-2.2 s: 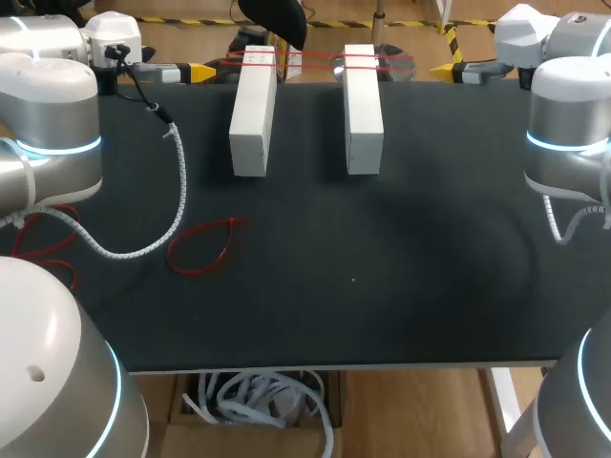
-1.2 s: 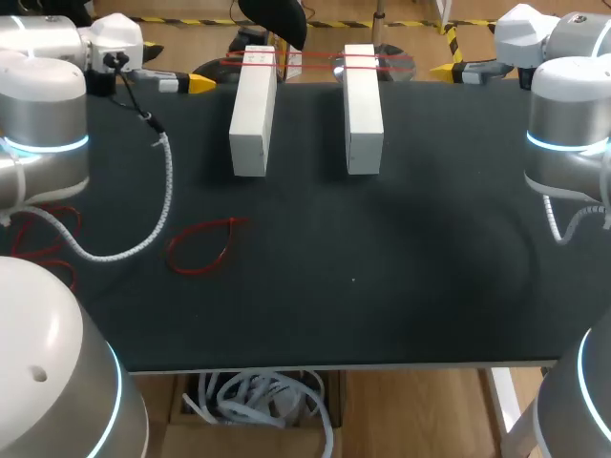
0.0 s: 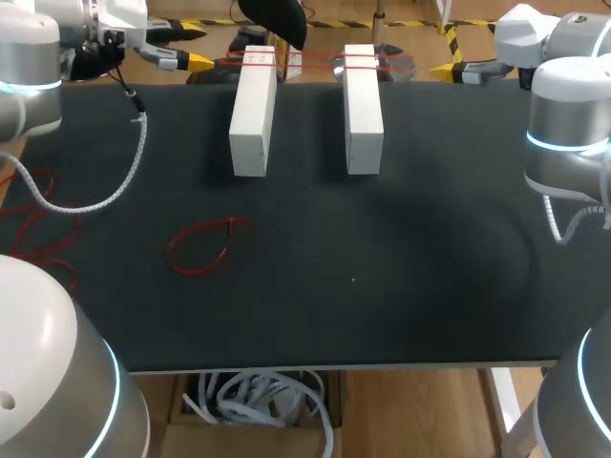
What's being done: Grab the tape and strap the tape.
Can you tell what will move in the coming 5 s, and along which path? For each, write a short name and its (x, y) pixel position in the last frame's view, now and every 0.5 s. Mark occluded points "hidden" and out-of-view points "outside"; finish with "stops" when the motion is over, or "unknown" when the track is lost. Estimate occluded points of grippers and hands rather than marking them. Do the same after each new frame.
robot's left gripper: (204, 47) (208, 46) (215, 48) (219, 52) (222, 57) (223, 61) (222, 64) (222, 64) (222, 64) (224, 57) (220, 49)

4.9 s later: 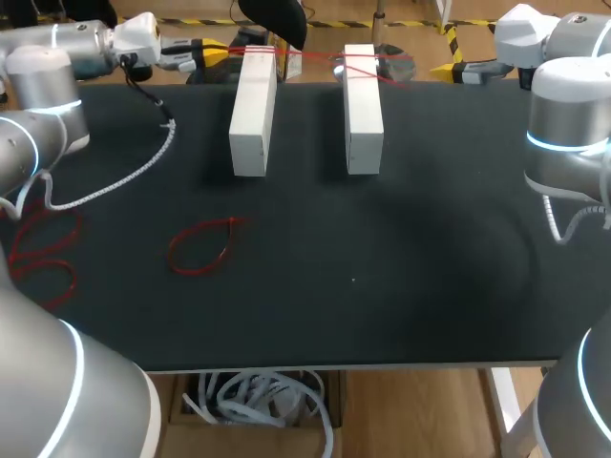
red cable tie: (314, 57) (315, 57) (315, 56) (315, 50) (315, 36) (313, 29) (311, 60) (310, 82) (312, 103) (317, 100) (325, 86)
robot's left gripper: (221, 50) (222, 48) (221, 47) (222, 42) (217, 17) (207, 25) (197, 28) (196, 47) (196, 61) (195, 73) (199, 75)

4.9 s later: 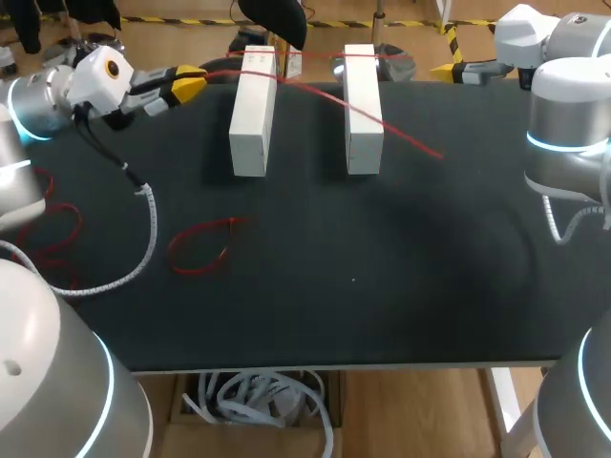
red cable tie: (323, 94) (334, 58) (327, 56) (326, 53) (327, 52) (340, 40) (346, 33) (344, 32) (346, 29) stops
robot's left gripper: (199, 77) (205, 70) (201, 65) (198, 64) (201, 61) (207, 43) (205, 44) (205, 38) stops
robot's right gripper: (463, 50) (463, 50) (463, 50) (463, 50) (463, 50) (463, 50) (463, 50) (463, 50) (463, 50) (463, 50) (483, 44)

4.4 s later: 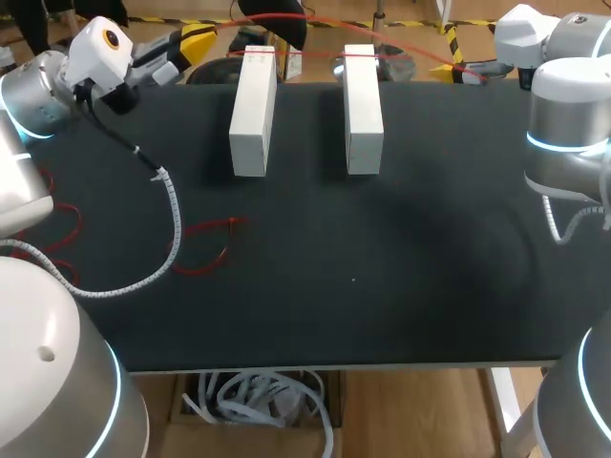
red cable tie: (347, 27) (346, 26) (345, 26) (344, 21) (345, 9) stops
robot's right gripper: (463, 50) (479, 40) (483, 82) (468, 97) (455, 103) (453, 103) (448, 115) (443, 116) (430, 109) (418, 92) (437, 78)

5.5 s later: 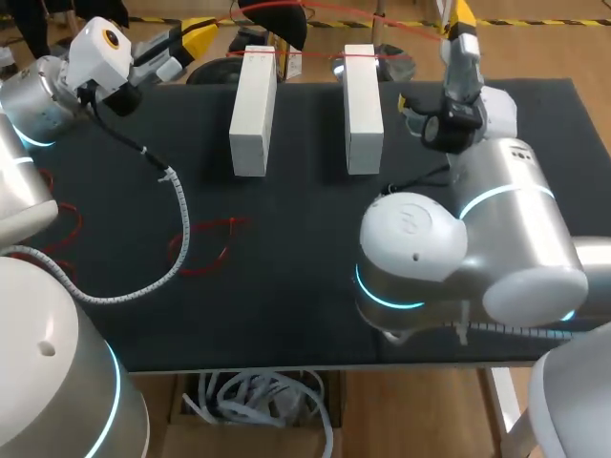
robot's right gripper: (430, 52) (425, 41) (427, 40) (433, 32) stops

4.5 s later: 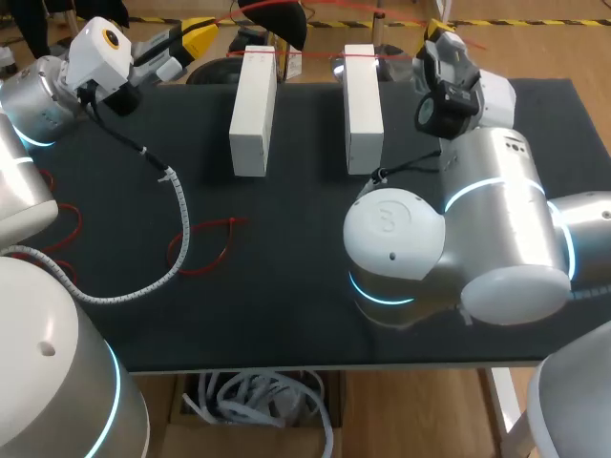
red cable tie: (347, 5) (346, 4) (346, 3) (346, 2) (344, 2) (341, 3) (339, 27) (337, 50) (335, 57) stops
robot's left gripper: (208, 26) (208, 26) (209, 31) (220, 22) (218, 17) (223, 5) (227, 1) outside outside stops

